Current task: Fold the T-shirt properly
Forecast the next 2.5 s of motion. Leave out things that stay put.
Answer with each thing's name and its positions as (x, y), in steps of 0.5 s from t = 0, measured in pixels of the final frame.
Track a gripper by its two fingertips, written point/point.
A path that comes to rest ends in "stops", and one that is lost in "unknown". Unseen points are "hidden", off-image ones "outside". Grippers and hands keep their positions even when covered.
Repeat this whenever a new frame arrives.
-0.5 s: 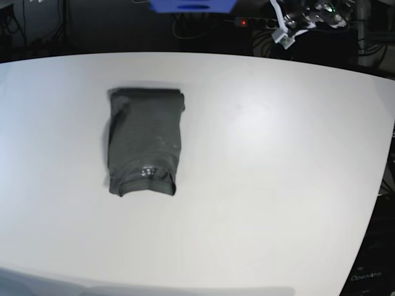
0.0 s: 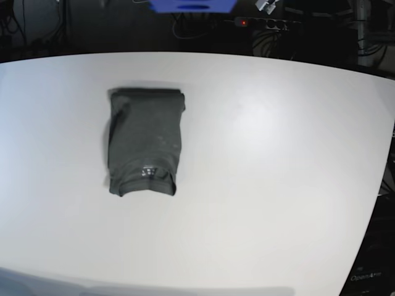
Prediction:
robot's left gripper: outside outside (239, 2)/(238, 2) (238, 3)/(237, 2) (245, 2)/(245, 2) (256, 11)/(255, 11)
robot's right gripper: outside outside outside outside (115, 1)/(115, 1) (116, 3)/(116, 3)

